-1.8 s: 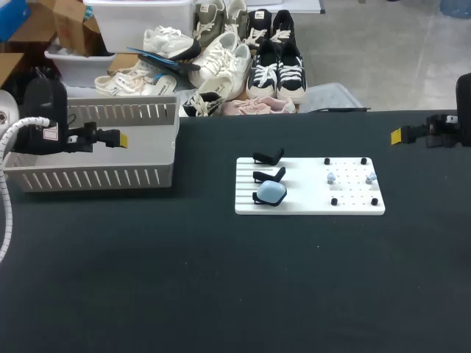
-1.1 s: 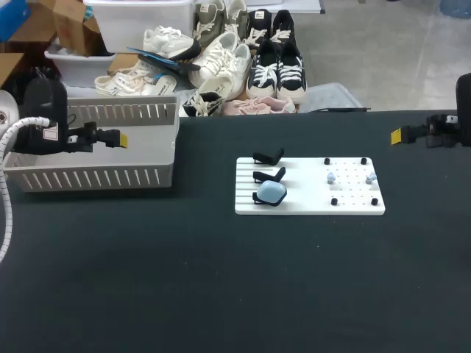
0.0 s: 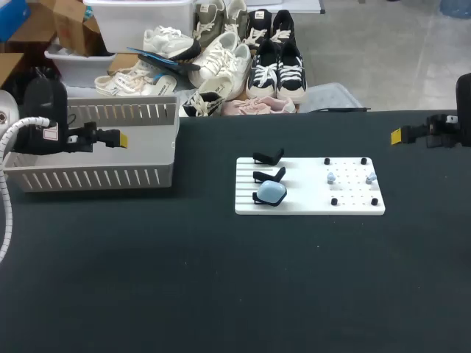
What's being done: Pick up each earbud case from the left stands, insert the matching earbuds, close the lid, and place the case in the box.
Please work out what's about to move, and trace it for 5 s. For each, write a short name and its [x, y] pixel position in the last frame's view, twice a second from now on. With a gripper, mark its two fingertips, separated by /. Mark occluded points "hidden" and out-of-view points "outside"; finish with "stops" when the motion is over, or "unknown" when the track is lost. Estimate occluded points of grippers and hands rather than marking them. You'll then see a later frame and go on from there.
robot's left gripper: [91, 147]/[125, 143] [110, 136]/[138, 146] [140, 140]/[155, 164] [164, 146]/[167, 177] [189, 149]/[189, 184] [215, 154]/[213, 189] [231, 167]/[231, 200] [247, 170]/[249, 202] [258, 176]/[261, 207] [265, 180]/[267, 210] [267, 182]/[269, 203]

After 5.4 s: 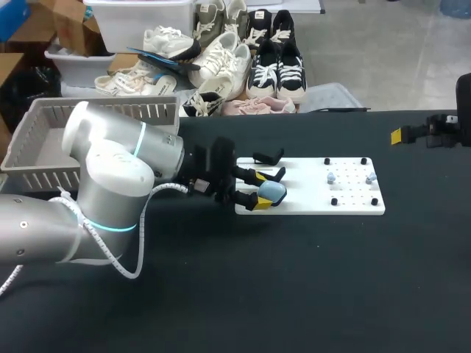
light blue earbud case: [271, 192] [271, 192] [271, 192] [272, 190] [273, 176] [281, 159] [294, 151] [307, 146] [312, 150] [311, 152] [312, 149]
robot's left gripper: [267, 185]/[269, 204] [268, 186]/[269, 201] [268, 190]/[269, 201] [269, 190]/[269, 199] [269, 176]/[270, 184] [276, 157]/[278, 166] [290, 149]/[292, 158] [303, 145]/[305, 154] [308, 150]/[310, 159] [307, 152]/[309, 162] [308, 147]/[310, 156]
robot's right gripper: [394, 139]/[427, 142] [394, 139]/[427, 142] [394, 139]/[427, 142] [394, 139]/[427, 142] [394, 139]/[427, 142] [385, 141]/[417, 141] [352, 148]/[381, 142] [326, 154]/[351, 147] [323, 153]/[345, 146] [324, 148]/[345, 141] [322, 153]/[343, 146]

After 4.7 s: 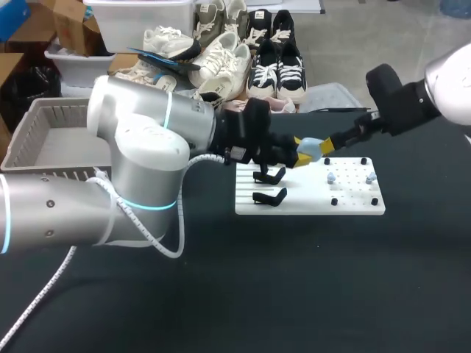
light blue earbud case: [311, 150] [313, 148] [311, 152] [306, 146] [301, 141] [305, 157] stops
robot's left gripper: [307, 150]/[309, 159] [309, 148]/[311, 158] [307, 154]/[309, 164] [303, 149]/[305, 158] [299, 144]/[301, 155] [303, 160]/[305, 171] [306, 163]/[308, 173] [303, 165]/[305, 175] stops
robot's right gripper: [323, 149]/[344, 142] [321, 154]/[343, 147] [322, 149]/[344, 141] [339, 150]/[363, 143] [351, 160]/[379, 153] [356, 163]/[387, 156] [360, 163]/[391, 156] [359, 162]/[391, 155] [367, 167]/[399, 158] [373, 176]/[401, 157] [375, 190]/[398, 167]

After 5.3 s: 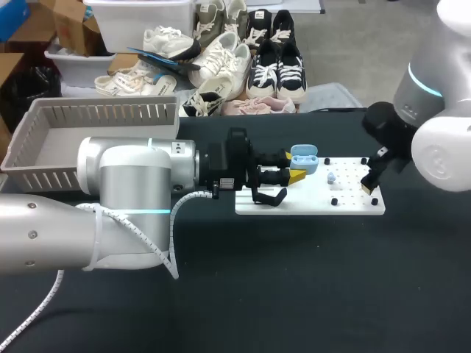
robot's right gripper: [369, 189]/[395, 169] [366, 188]/[395, 169] [362, 180]/[387, 166] [362, 182]/[385, 171] [364, 184]/[385, 175] [367, 185]/[385, 178] [368, 182]/[384, 175] [368, 181]/[382, 176] [370, 181]/[380, 177] [372, 180]/[377, 178] [374, 173]/[379, 171]

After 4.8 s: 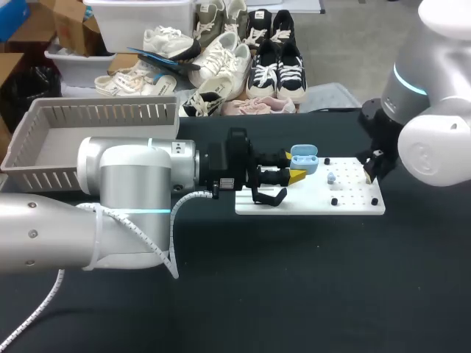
light blue earbud: hidden hidden hidden hidden [388, 172] [375, 168] [350, 155] [324, 148] [312, 148] [311, 152] [311, 153]
robot's right gripper: [372, 178]/[377, 176] [374, 170]/[380, 168] [378, 170]/[383, 168] [379, 170]/[385, 168] [385, 173]/[392, 173] [376, 173]/[384, 176] [346, 153]/[354, 156] [321, 146]/[329, 149] [309, 147]/[317, 150] [309, 153]/[316, 155] [309, 154]/[317, 156]

